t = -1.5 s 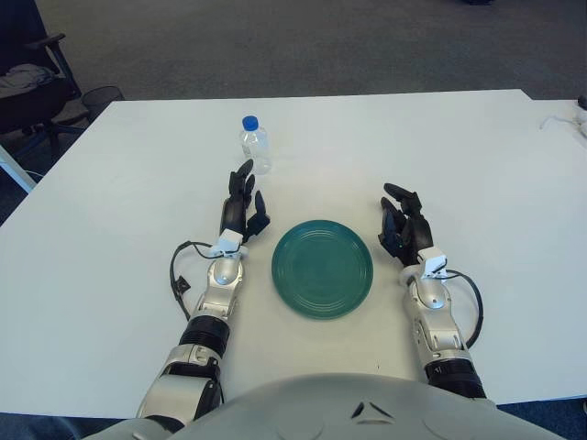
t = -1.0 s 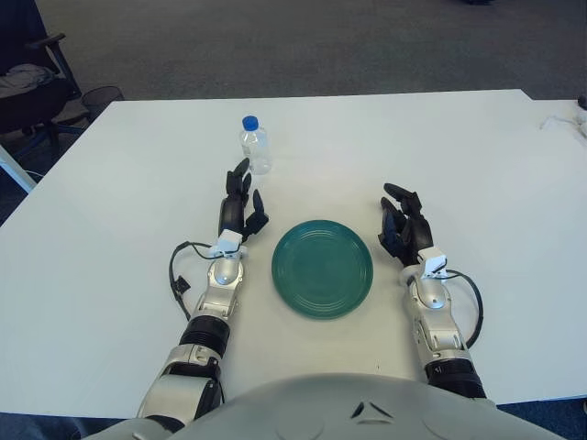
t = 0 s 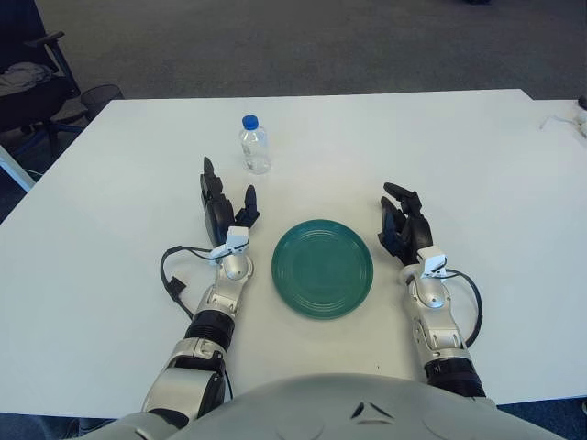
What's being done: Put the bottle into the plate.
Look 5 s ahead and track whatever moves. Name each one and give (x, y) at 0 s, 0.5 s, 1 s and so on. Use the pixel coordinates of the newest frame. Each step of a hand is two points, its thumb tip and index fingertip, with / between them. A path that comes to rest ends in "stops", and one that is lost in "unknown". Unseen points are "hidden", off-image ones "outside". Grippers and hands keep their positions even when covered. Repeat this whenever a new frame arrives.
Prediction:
hand on the left: (251, 185)/(205, 157) (263, 188)/(215, 153) (275, 191)/(225, 148) (277, 190)/(227, 147) (276, 174)/(224, 140) (273, 166)/(219, 141) (275, 165)/(221, 144) (279, 164)/(226, 144) (282, 162)/(230, 142) (281, 161)/(231, 140) (276, 157)/(226, 137)

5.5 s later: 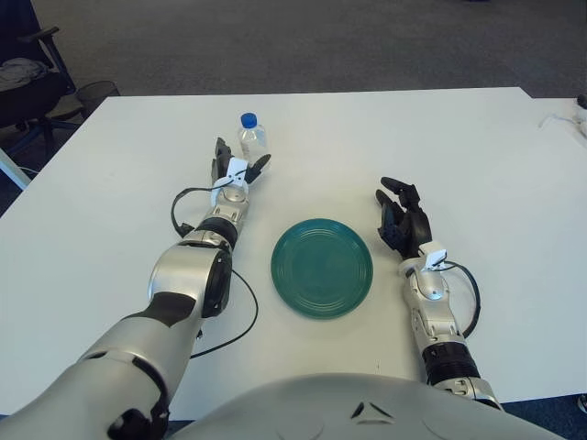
clear plastic bottle with blue cap: (255, 147) (255, 147) (259, 146) (263, 145) (267, 144) (274, 146) (275, 146) (276, 146) (277, 147) (301, 153) (330, 160)
hand on the left: (270, 155)/(219, 137) (269, 157)/(218, 140) (274, 160)/(230, 142) (279, 163)/(242, 145) (284, 166)/(254, 147) (287, 169)/(261, 149) (287, 168)/(262, 149) (288, 168)/(263, 150) (289, 169)/(265, 150) (306, 171)/(287, 155) (326, 173)/(315, 160)

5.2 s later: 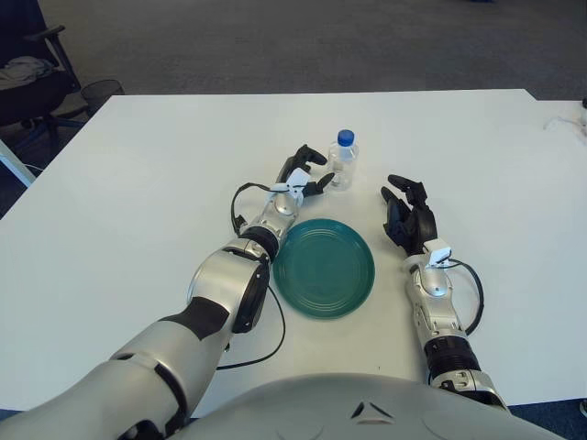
hand on the left: (334, 173)/(327, 162) (330, 170)/(330, 165) (329, 170)/(329, 166) (325, 169)/(326, 166) (313, 168)/(314, 165) (295, 172)/(295, 168) (289, 176)/(289, 171) stops
hand on the right: (382, 188)/(388, 177) (389, 187)/(396, 177) (389, 187)/(398, 177) (389, 186)/(398, 176) (391, 182)/(401, 169) (379, 173)/(405, 149) (362, 166)/(394, 141) (362, 166)/(391, 141) (385, 172)/(413, 146) (407, 178)/(435, 151) (388, 181)/(413, 150)

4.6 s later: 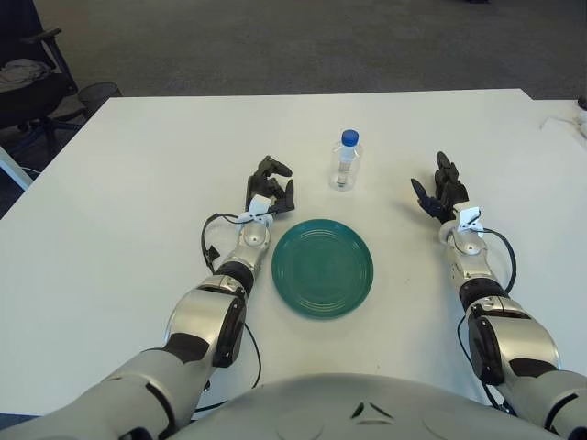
hand on the right: (412, 179)/(439, 152) (381, 182)/(406, 149) (361, 186)/(382, 148) (354, 193)/(373, 151) (348, 194)/(366, 151) (344, 185)/(363, 147) (339, 177)/(360, 143) (334, 171)/(356, 141) (330, 169)/(353, 141) (326, 170)/(350, 142) (321, 172)/(347, 144)

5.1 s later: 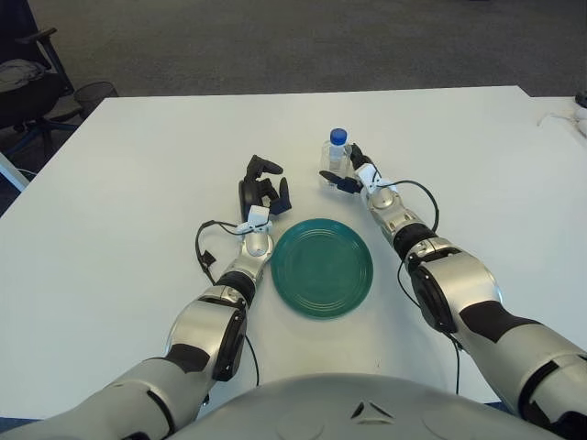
clear plastic bottle with blue cap: (335, 161) (335, 160) (336, 159) (346, 157) (361, 153) (372, 155) (367, 184) (362, 213) (361, 225) (356, 224) (346, 226)
hand on the right: (320, 172)/(347, 144) (320, 169)/(341, 145) (322, 168)/(340, 147) (332, 166)/(351, 146) (346, 163)/(368, 141) (357, 166)/(378, 143) (354, 201)/(360, 173) (352, 235)/(341, 202) (350, 249)/(334, 214) (347, 247)/(333, 213) (339, 249)/(327, 212)

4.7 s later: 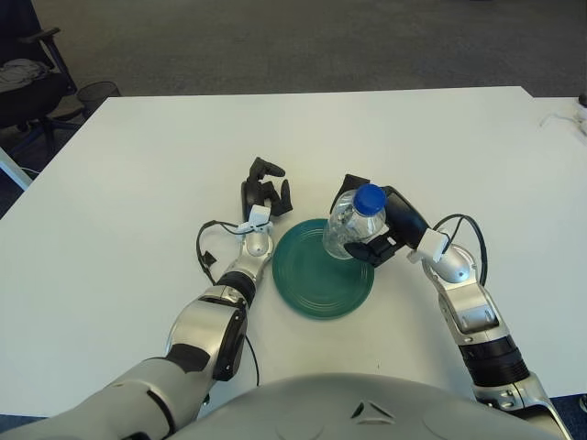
clear plastic bottle with blue cap: (353, 223) (342, 229) (331, 234) (327, 239) (326, 242) (324, 240) (320, 227) (313, 215) (309, 214) (321, 220) (328, 222)
hand on the right: (345, 246)/(331, 212) (336, 252)/(324, 213) (327, 258)/(318, 213) (324, 263)/(315, 217) (323, 267)/(314, 221) (324, 266)/(311, 214) (327, 258)/(309, 191) (328, 254)/(311, 178) stops

